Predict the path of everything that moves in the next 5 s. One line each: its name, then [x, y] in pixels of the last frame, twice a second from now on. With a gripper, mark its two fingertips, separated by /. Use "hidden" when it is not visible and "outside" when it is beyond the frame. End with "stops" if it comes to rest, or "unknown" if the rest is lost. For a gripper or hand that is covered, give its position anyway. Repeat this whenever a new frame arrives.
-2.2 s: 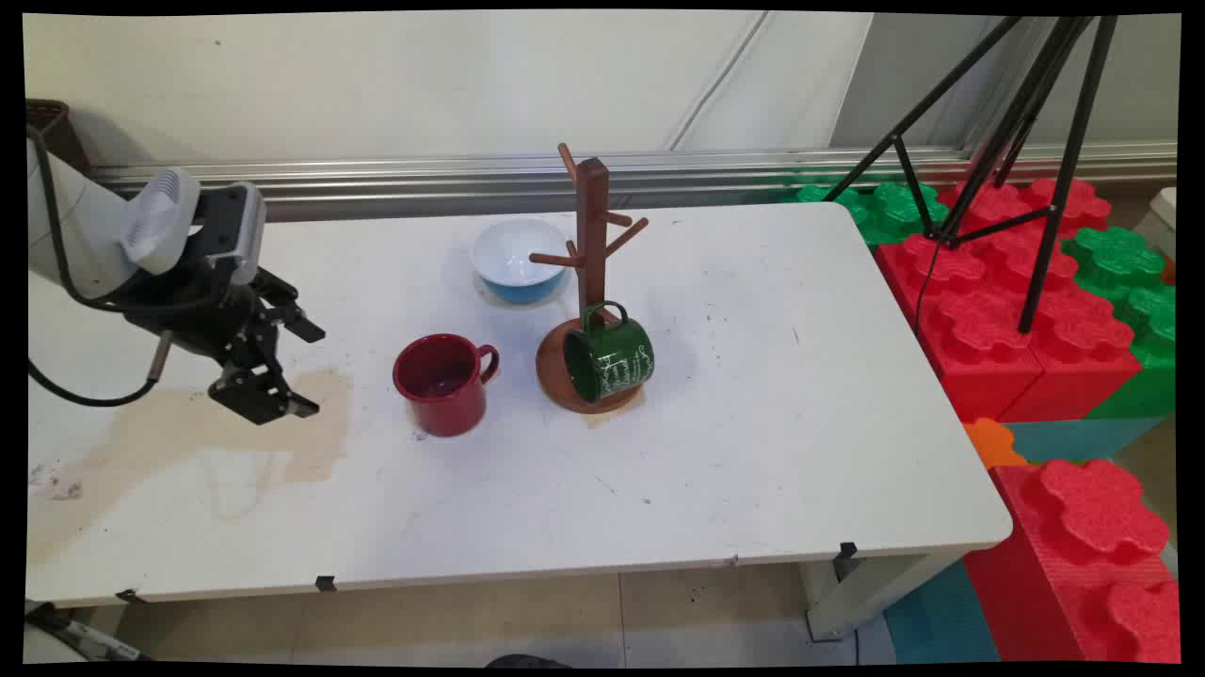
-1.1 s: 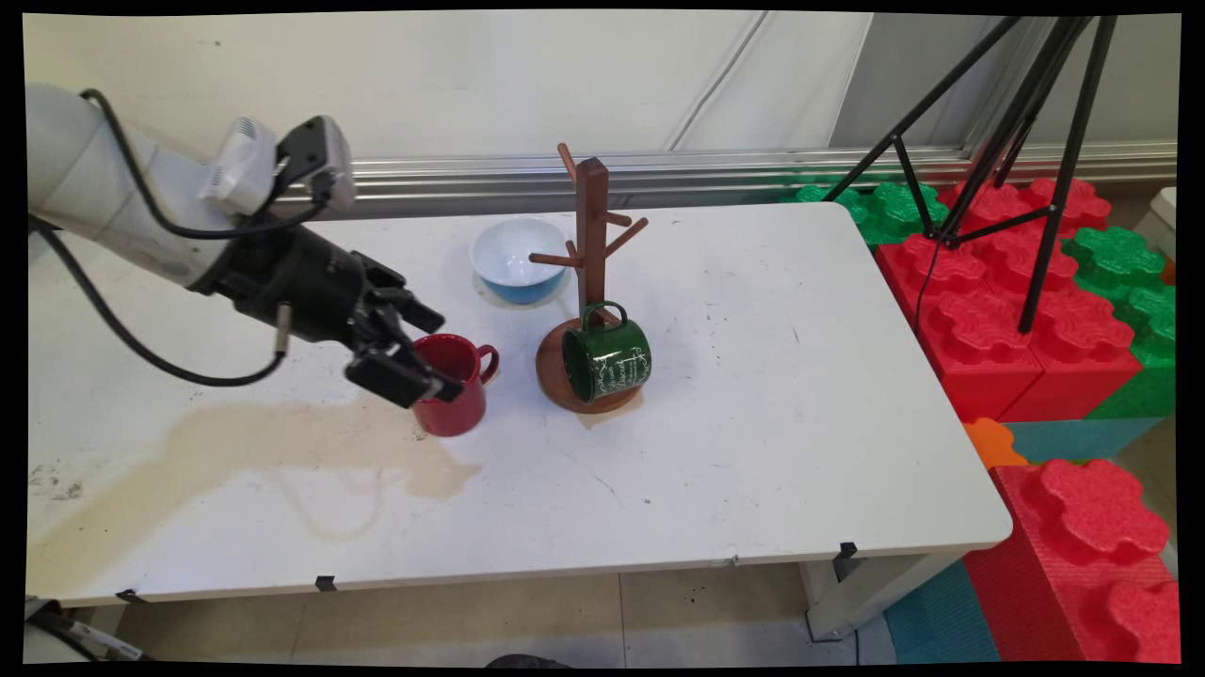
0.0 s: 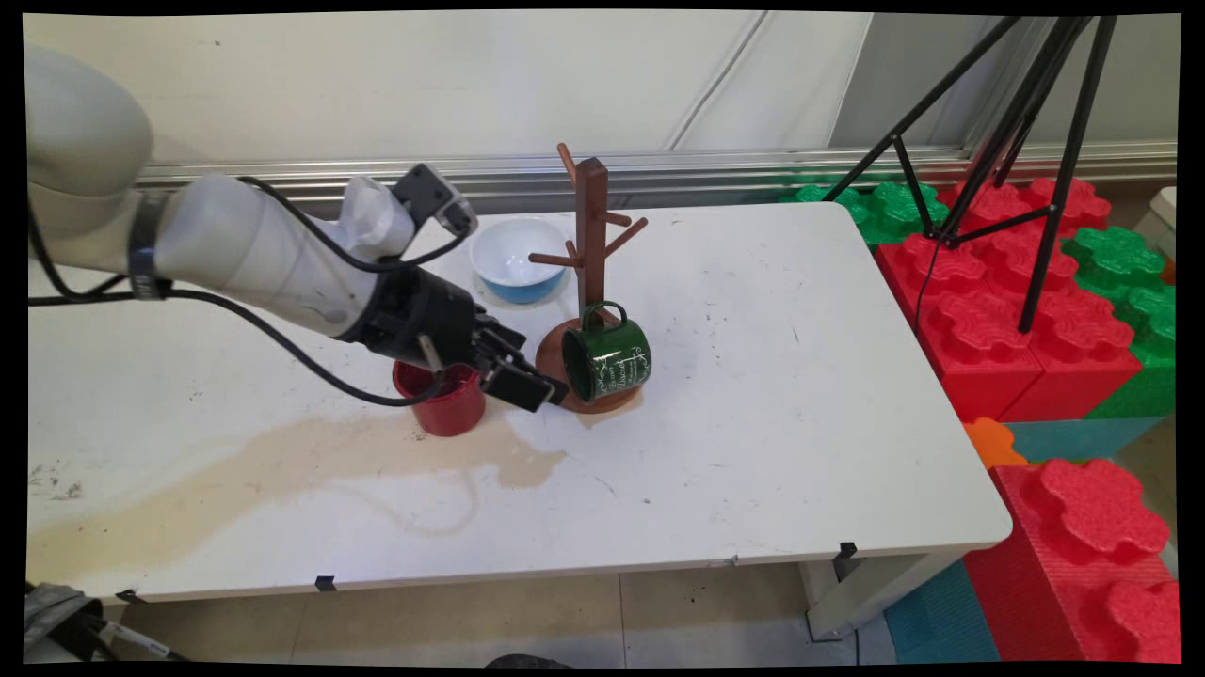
robot gripper: [563, 393]/[525, 340] [595, 398]/[553, 351] [615, 402]/[571, 357] [627, 404]/[582, 359] [638, 401]/[593, 357] [640, 397]/[597, 355] [643, 394]/[600, 353] [640, 390]/[603, 354] [630, 387]/[605, 361] [619, 383]/[607, 367] [621, 393]/[616, 381]

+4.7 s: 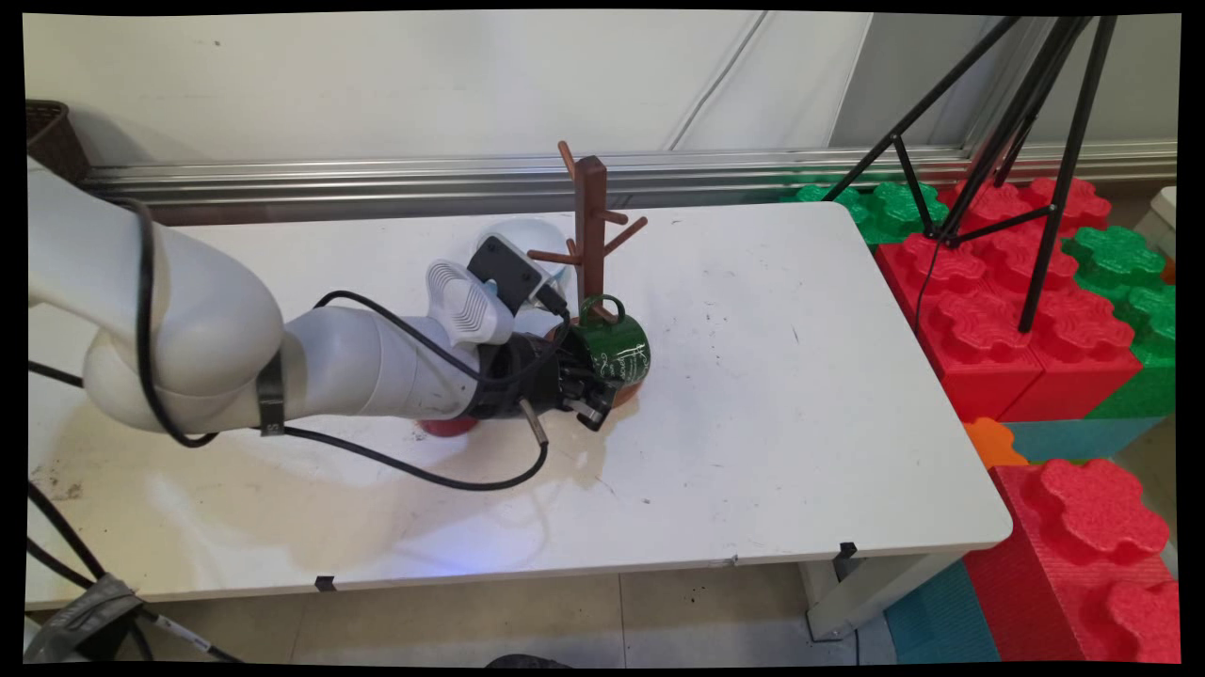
green mug with white lettering: [608, 350] [622, 363] [625, 371] [590, 357] [531, 339] [438, 310] [358, 288] [271, 309] [265, 330] [277, 348] [295, 363]
robot gripper: [614, 382]/[608, 370] [627, 401]/[621, 390] [625, 411]/[621, 399] [583, 398]/[581, 385] [517, 380]/[517, 367] [421, 350]/[423, 337] [337, 323]/[341, 312] [252, 343]/[256, 332] [249, 360]/[253, 349] [263, 375]/[267, 364] [282, 388]/[286, 376]

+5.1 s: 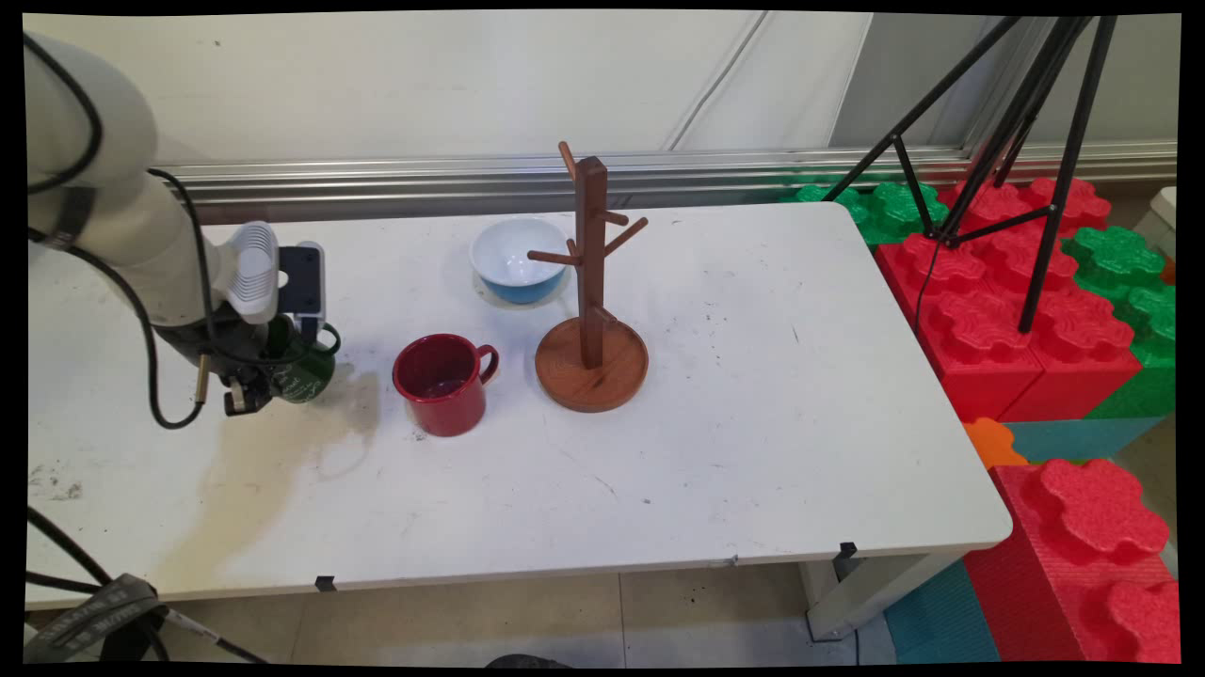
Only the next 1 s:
green mug with white lettering: [298, 365] [310, 374] [328, 376]
robot gripper: [284, 389]/[288, 378] [294, 398]/[298, 384] [303, 418]/[311, 367]

